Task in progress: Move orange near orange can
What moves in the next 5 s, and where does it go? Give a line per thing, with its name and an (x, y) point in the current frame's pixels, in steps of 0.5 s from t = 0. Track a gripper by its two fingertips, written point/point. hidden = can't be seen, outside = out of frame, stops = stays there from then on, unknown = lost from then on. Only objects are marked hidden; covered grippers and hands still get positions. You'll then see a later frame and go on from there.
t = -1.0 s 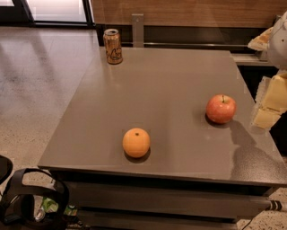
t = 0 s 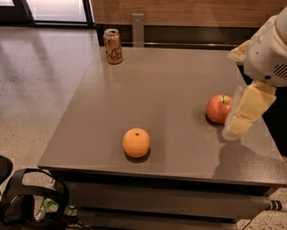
orange fruit: (136, 143) (136, 143) (136, 143) (136, 143) (136, 143) (136, 143) (136, 143) (136, 142) (136, 143) (136, 129) (139, 102)
robot gripper: (229, 136)/(228, 56) (201, 147)/(203, 72) (174, 159)/(178, 88) (162, 165)/(168, 94) (150, 170)/(157, 101) (139, 173)/(146, 108) (131, 170)/(136, 119) (130, 162)/(133, 127) (130, 160)/(132, 130) (130, 145)/(132, 116) (134, 118)/(136, 92)

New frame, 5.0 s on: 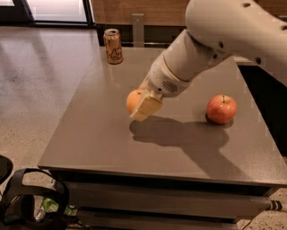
orange fruit: (139, 102) (138, 80) (135, 71) (135, 64) (137, 60) (140, 57) (146, 53) (142, 55) (135, 56) (132, 58) (128, 59)
robot gripper: (134, 118)/(136, 92) (133, 95)/(135, 71) (130, 85)/(133, 62) (129, 78)/(133, 55) (130, 74)/(135, 51) (134, 70)/(138, 49) (139, 64)/(143, 46) (135, 65)/(139, 48) (129, 67)/(133, 50) (126, 68)/(130, 51) (122, 70)/(126, 53)

